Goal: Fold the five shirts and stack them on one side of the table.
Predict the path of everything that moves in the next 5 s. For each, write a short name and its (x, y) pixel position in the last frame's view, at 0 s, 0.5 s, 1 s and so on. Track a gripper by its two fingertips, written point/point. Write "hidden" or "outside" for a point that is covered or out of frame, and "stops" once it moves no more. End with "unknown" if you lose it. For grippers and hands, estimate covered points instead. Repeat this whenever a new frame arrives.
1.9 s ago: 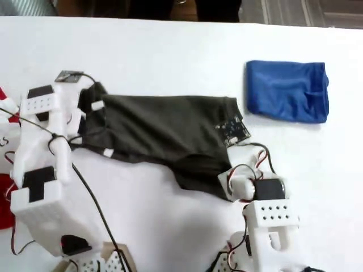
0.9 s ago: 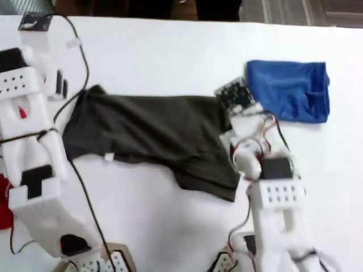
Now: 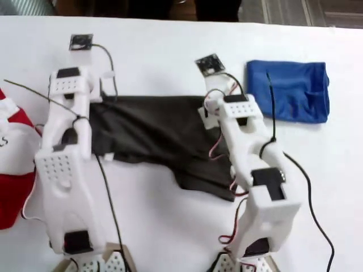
left gripper: (91, 106)/(100, 104) (67, 99)/(77, 96) (76, 89)/(84, 85) (85, 100)/(94, 98) (68, 101)/(77, 98) (65, 95)/(73, 91) (62, 95)/(70, 91) (57, 94)/(65, 90) (58, 104)/(66, 100) (67, 128)/(75, 126) (77, 145)/(85, 144)
right gripper: (208, 122)/(216, 119) (220, 121)/(229, 118) (223, 114)/(231, 112) (211, 121)/(220, 118) (225, 116)/(233, 113) (225, 112)/(233, 109) (226, 116)/(234, 113) (227, 117)/(235, 114) (227, 131)/(235, 128) (226, 151)/(234, 147) (219, 163)/(227, 159)

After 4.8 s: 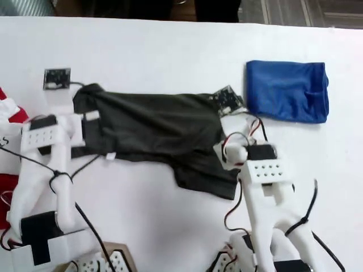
dark olive shirt: (159, 134) (159, 134) (159, 134) (159, 134) (159, 134) (159, 134) (159, 134) (159, 134) (159, 132) (156, 126) (154, 122)
left gripper: (76, 143)/(84, 142) (79, 148)/(87, 147) (81, 153)/(89, 151) stops
right gripper: (224, 160)/(232, 157) (210, 166)/(219, 162) (197, 171)/(205, 166) (189, 176)/(198, 171) (184, 181)/(193, 176) (184, 189)/(194, 180) (187, 192)/(195, 184) (190, 191)/(196, 186) (196, 178)/(201, 174) (201, 150)/(206, 146) (193, 126)/(198, 122)

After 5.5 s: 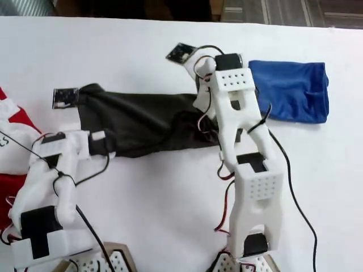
left gripper: (82, 154)/(90, 153) (82, 154)/(90, 153) (82, 154)/(90, 153) (82, 154)/(90, 153) (82, 154)/(90, 153) (82, 154)/(90, 153) (82, 154)/(90, 153) (82, 154)/(90, 153) (76, 146)/(84, 144) (66, 132)/(74, 129) (62, 126)/(74, 120)
right gripper: (203, 114)/(209, 111) (189, 143)/(196, 140) (204, 142)/(210, 138) (209, 121)/(216, 117) (204, 112)/(210, 108) (181, 120)/(187, 116) (188, 115)/(195, 111) (219, 119)/(226, 116) (232, 133)/(239, 129) (232, 146)/(239, 141) (233, 160)/(240, 156)

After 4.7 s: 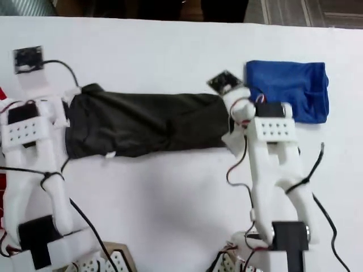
dark olive shirt: (154, 122) (154, 122) (154, 122) (155, 122) (143, 123) (133, 125) (151, 124) (166, 123) (170, 121) stops
left gripper: (62, 127)/(70, 122) (61, 125)/(77, 118) (72, 123)/(90, 114) (88, 119)/(97, 115) (65, 122)/(71, 120) (62, 123)/(67, 121) (114, 110)/(120, 110) (164, 108)/(170, 110) (186, 109)/(192, 112) (154, 98)/(161, 98) (109, 83)/(119, 81)
right gripper: (233, 151)/(239, 146) (233, 167)/(240, 162) (234, 181)/(240, 177) (240, 191)/(246, 187) (248, 201)/(255, 199) (250, 205)/(257, 203) (251, 205)/(257, 203) (251, 205)/(258, 203) (251, 205)/(258, 203) (245, 188)/(252, 186) (237, 168)/(245, 166)

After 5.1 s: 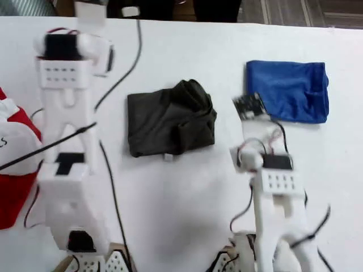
dark olive shirt: (171, 120) (171, 120) (171, 120) (172, 121) (173, 121) (173, 121) (176, 121) (177, 121) stops
left gripper: (100, 80)/(111, 77) (69, 111)/(80, 108) (54, 143)/(63, 140) (55, 148)/(64, 145) (56, 153)/(66, 150) (68, 144)/(78, 142) (95, 115)/(106, 114) (124, 108)/(134, 108) (128, 113)/(137, 114) (125, 114)/(134, 115) (124, 114)/(133, 115)
right gripper: (236, 164)/(244, 162) (200, 134)/(209, 131) (170, 117)/(179, 111) (183, 118)/(192, 114) (196, 120)/(204, 116) (176, 109)/(185, 105) (198, 101)/(206, 98) (199, 96)/(207, 93) (194, 95)/(202, 92) (199, 96)/(207, 93) (199, 86)/(207, 84)

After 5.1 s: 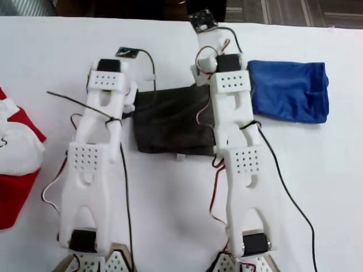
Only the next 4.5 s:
left gripper: (124, 114)/(133, 114) (140, 112)/(149, 114) (130, 114)/(139, 116) (124, 106)/(133, 107) (134, 131)/(143, 132) (144, 140)/(153, 142) (144, 147)/(153, 149) (141, 149)/(150, 150) (140, 143)/(149, 144) (136, 120)/(146, 120)
right gripper: (199, 84)/(207, 82) (202, 90)/(211, 88) (210, 94)/(219, 91) (217, 83)/(226, 80) (219, 78)/(228, 76) (223, 90)/(232, 88) (218, 118)/(226, 116) (212, 144)/(220, 142) (215, 147)/(223, 145) (211, 147)/(220, 145)

